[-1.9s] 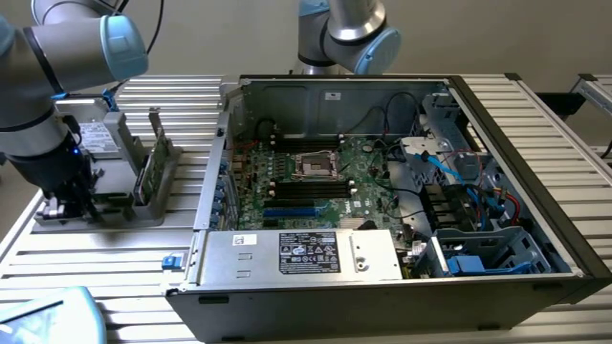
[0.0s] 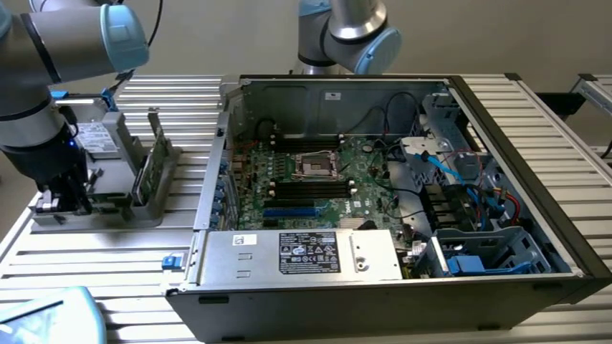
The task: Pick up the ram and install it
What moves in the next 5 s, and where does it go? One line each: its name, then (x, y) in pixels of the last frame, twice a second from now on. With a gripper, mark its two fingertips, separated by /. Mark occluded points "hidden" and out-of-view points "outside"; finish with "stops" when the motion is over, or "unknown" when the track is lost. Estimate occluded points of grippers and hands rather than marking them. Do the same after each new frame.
green RAM stick: (81, 212) (79, 210) (77, 208) (75, 201) (72, 194) (69, 188) (66, 181) (71, 172) (76, 163) (85, 155) (96, 147)
gripper: (83, 209)/(82, 211) (82, 208)/(81, 210) (80, 207)/(80, 209) (77, 204)/(77, 206) (74, 200)/(73, 202) (73, 192)/(72, 194) (76, 182)/(75, 184) (82, 173)/(82, 175) (89, 165)/(88, 166) (98, 157)/(97, 159) (110, 150)/(109, 152)

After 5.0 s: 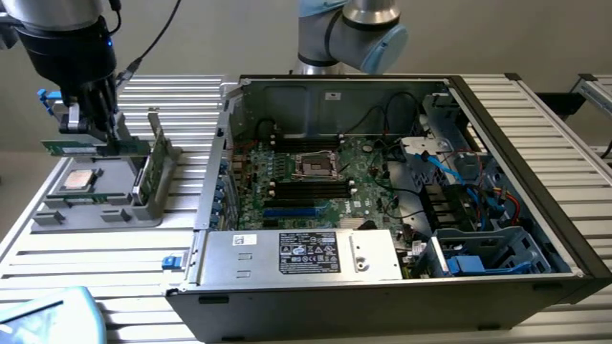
green RAM stick: (96, 147) (107, 141) (120, 135) (132, 129) (146, 123) (162, 120) (179, 119) (195, 118) (213, 118) (231, 118) (246, 118)
gripper: (110, 150)/(109, 152) (121, 143)/(121, 145) (133, 137)/(132, 139) (145, 131)/(145, 133) (158, 125)/(158, 127) (175, 122)/(175, 124) (191, 122)/(191, 124) (207, 122)/(207, 123) (224, 122)/(224, 123) (242, 122)/(242, 123) (259, 121)/(260, 123)

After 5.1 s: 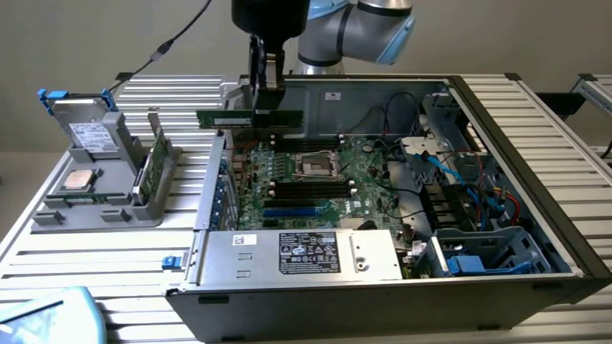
green RAM stick: (250, 118) (270, 118) (287, 118) (299, 118) (310, 118) (318, 119) (321, 121) (323, 123) (324, 126) stops
gripper: (263, 121)/(263, 123) (280, 121)/(281, 123) (297, 121)/(298, 123) (311, 120)/(312, 122) (321, 120)/(322, 122) (327, 121)/(328, 123) (329, 122)/(330, 124) (331, 126)/(332, 127) (332, 128)/(333, 130) stops

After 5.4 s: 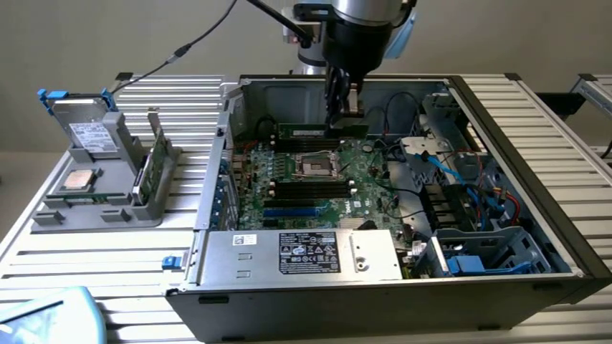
green RAM stick: (323, 131) (323, 132) (322, 132) (322, 132) (322, 133) (321, 136) (321, 140) (319, 145) (315, 149) (312, 153) (312, 156)
gripper: (331, 133)/(331, 135) (330, 134)/(330, 135) (330, 134)/(330, 135) (329, 134)/(330, 135) (329, 134)/(330, 136) (329, 138)/(329, 140) (328, 142)/(328, 144) (327, 147)/(327, 149) (321, 151)/(322, 152) (319, 155)/(319, 156) (318, 158)/(319, 160)

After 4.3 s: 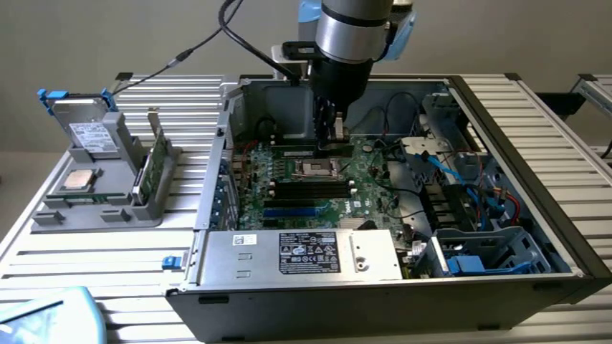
green RAM stick: (313, 152) (312, 155) (312, 158) (311, 160) (311, 163) (311, 167) (311, 171) (311, 174) (312, 175) stops
gripper: (319, 153)/(319, 155) (319, 157)/(319, 158) (318, 159)/(319, 161) (317, 161)/(318, 162) (317, 164)/(318, 166) (317, 168)/(317, 170) (317, 172)/(317, 174) (317, 175)/(317, 177) (319, 176)/(319, 178) stops

